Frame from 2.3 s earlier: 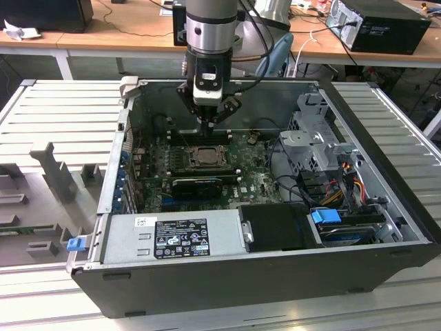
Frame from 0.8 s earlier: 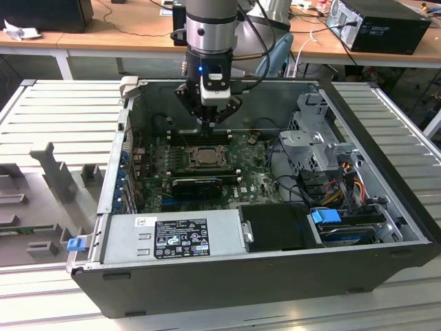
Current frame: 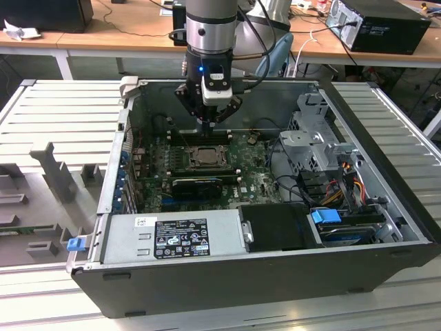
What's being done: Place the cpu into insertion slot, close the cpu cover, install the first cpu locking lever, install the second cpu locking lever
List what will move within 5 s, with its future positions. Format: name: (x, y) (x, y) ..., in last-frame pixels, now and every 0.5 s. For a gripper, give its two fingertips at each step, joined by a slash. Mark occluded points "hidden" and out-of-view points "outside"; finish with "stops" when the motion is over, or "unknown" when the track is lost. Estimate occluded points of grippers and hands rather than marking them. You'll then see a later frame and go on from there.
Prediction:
gripper: (207, 136)/(207, 136) (207, 136)/(207, 136) (207, 136)/(207, 136) (207, 136)/(207, 136) (208, 136)/(207, 136) (208, 136)/(208, 136) (205, 136)/(204, 136) (203, 136)/(202, 136) (194, 137)/(194, 137) stops

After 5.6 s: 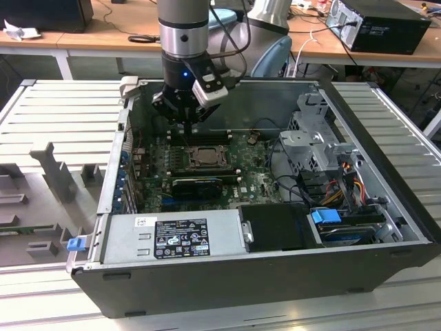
gripper: (186, 139)/(186, 139) (174, 139)/(174, 139) (170, 137)/(169, 137) (169, 133)/(169, 133) (174, 132)/(173, 132) (177, 132)/(177, 132) (179, 132)/(179, 132) (180, 133)/(179, 133) stops

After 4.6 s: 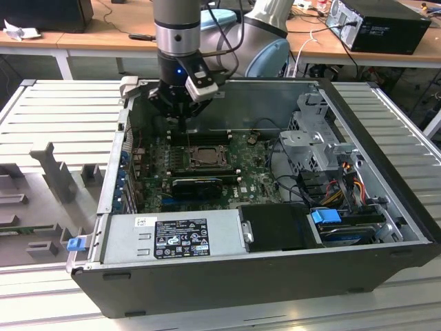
metal CPU locking lever: (188, 134) (189, 134) (189, 134) (191, 134) (204, 140) stops
gripper: (182, 133)/(182, 133) (183, 133)/(183, 133) (184, 133)/(184, 133) (188, 133)/(187, 133) (190, 133)/(190, 133) (194, 134)/(194, 134) (196, 131)/(196, 131) (196, 129)/(196, 129) (198, 136)/(198, 136) (203, 137)/(202, 137) (207, 137)/(207, 137)

